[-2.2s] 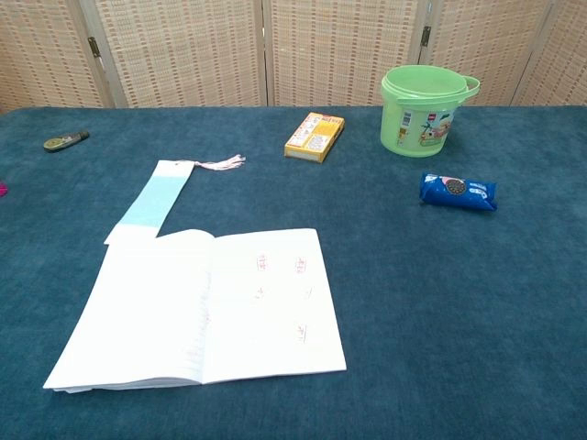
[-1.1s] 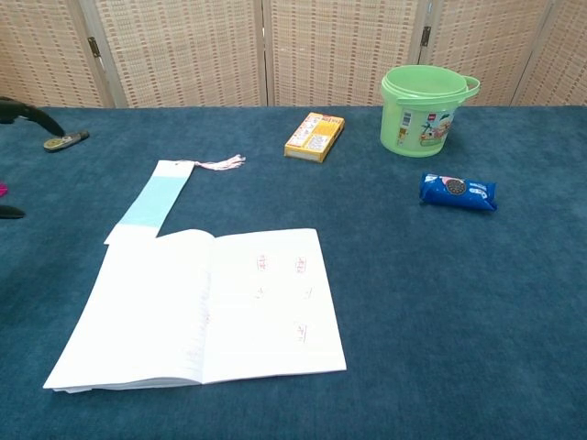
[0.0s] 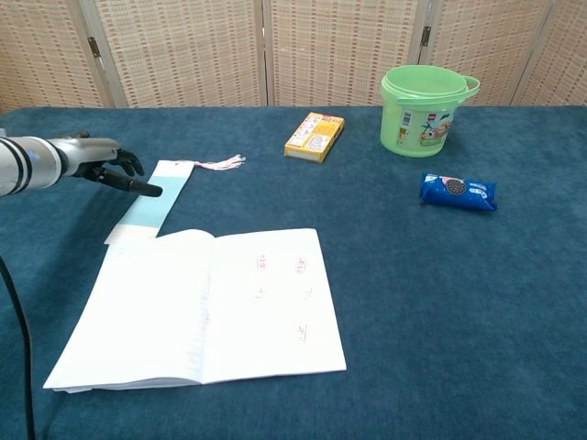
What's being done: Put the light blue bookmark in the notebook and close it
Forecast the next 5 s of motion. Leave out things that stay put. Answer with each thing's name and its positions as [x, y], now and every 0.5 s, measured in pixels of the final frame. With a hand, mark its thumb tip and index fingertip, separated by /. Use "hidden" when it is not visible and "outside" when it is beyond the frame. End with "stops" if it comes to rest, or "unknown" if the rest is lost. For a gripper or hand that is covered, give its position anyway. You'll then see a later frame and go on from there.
light blue bookmark with tassel: [153, 200] [158, 201] [168, 204] [189, 215] [201, 222] stops
white lined notebook: [203, 310] [203, 310] [203, 310] [203, 310] [203, 310] [203, 310] [203, 310] [203, 310] [202, 312] [204, 319] [208, 325]
silver and black robot hand: [160, 192]/[142, 175] [174, 205]/[155, 183] [195, 217]/[177, 192] [219, 232]/[209, 200] [226, 250]/[227, 211] [208, 269]/[210, 227] [192, 257]/[189, 218] [207, 260]/[207, 220] [209, 275]/[212, 231] [198, 289]/[203, 242] [195, 262]/[216, 205]

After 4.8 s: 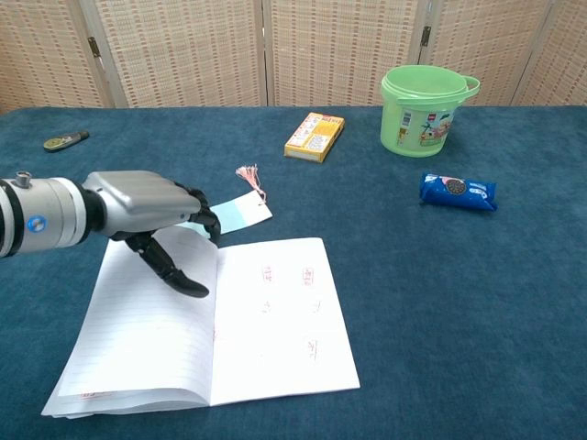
light blue bookmark with tassel: [201, 222] [201, 222] [201, 222] [201, 222] [200, 223] [196, 222] [184, 218] [168, 214] stops
silver and black robot hand: [207, 293]/[215, 243] [192, 241]/[218, 183] [201, 234]/[224, 179] [205, 238]/[225, 184] [201, 243]/[221, 190] [198, 245]/[220, 190] [179, 238]/[203, 184] [148, 227]/[172, 174] [156, 216]/[182, 160] [131, 220]/[162, 160] [141, 239]/[166, 185]

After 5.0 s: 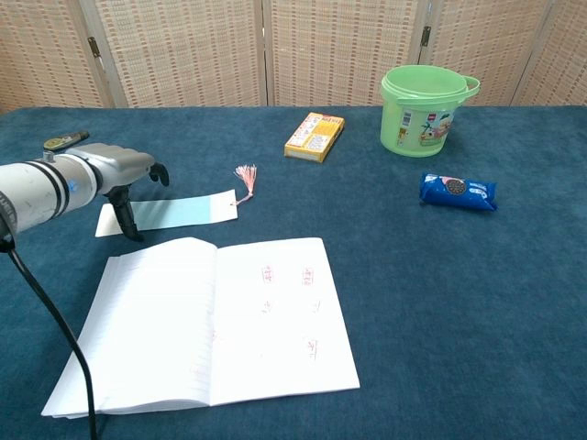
light blue bookmark with tassel: [168, 214] [168, 214] [168, 214] [167, 215] [164, 215] [172, 194] [204, 176] [250, 243] [254, 342] [257, 348] [257, 321]
silver and black robot hand: [141, 239]/[166, 185] [151, 231]/[159, 194] [167, 231]/[163, 200] [166, 232]/[163, 201] [162, 234]/[163, 201] [166, 213]/[172, 179] [186, 196]/[205, 155] [213, 263]/[263, 205] [208, 360]/[278, 300] [216, 361]/[285, 313] [222, 327]/[283, 289]

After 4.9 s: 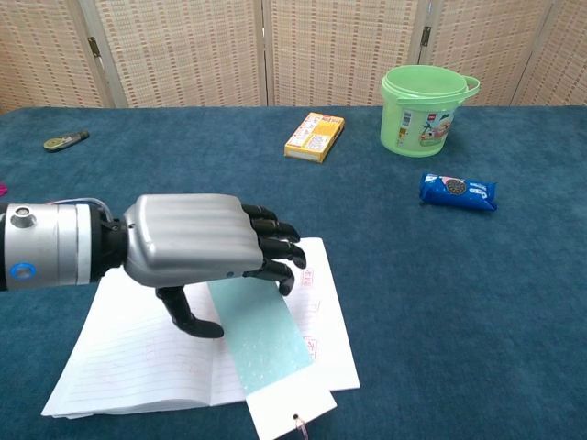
light blue bookmark with tassel: [258, 325] [253, 303] [249, 304] [253, 311] stops
silver and black robot hand: [222, 333]/[284, 293] [220, 305]/[278, 273] [216, 305]/[274, 275] [218, 308]/[283, 273] [224, 301]/[291, 269] [228, 311]/[263, 291] [214, 285]/[233, 272] [218, 279]/[230, 268] [225, 274]/[239, 263] [244, 313]/[266, 297] [260, 362]/[284, 342]

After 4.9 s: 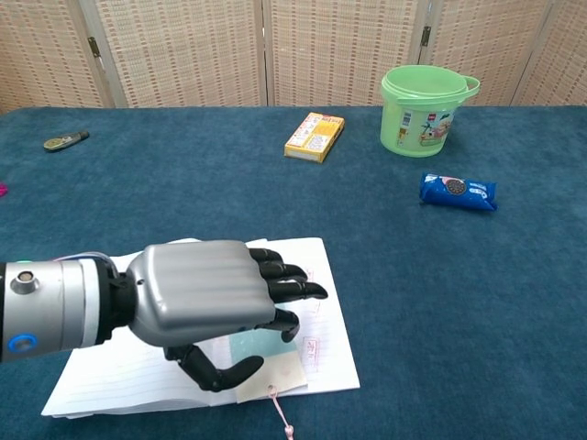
silver and black robot hand: [262, 360]/[286, 341] [252, 368]/[276, 348] [243, 374]/[267, 353] [240, 367]/[264, 346] [241, 404]/[271, 379] [243, 426]/[274, 397] [237, 428]/[267, 399] [233, 402]/[263, 378] [232, 345]/[263, 324] [227, 240]/[255, 221] [227, 236]/[241, 227]

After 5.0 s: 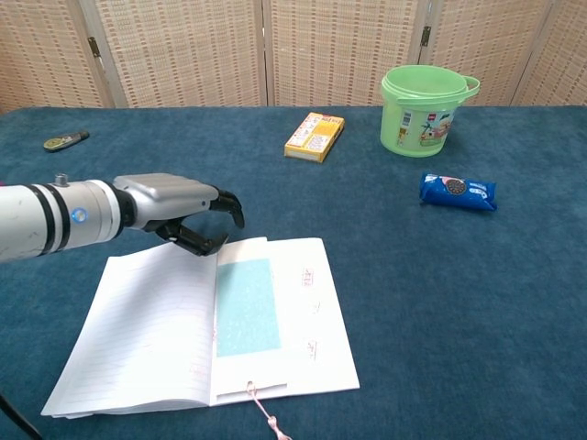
silver and black robot hand: [227, 236]/[241, 227] [224, 241]/[238, 234] [225, 249]/[237, 242] [208, 236]/[228, 222] [180, 223]/[211, 197] [99, 224]/[153, 164] [27, 285]/[99, 201] [5, 360]/[94, 266] [22, 400]/[120, 304] [43, 402]/[136, 310] [64, 401]/[158, 308]

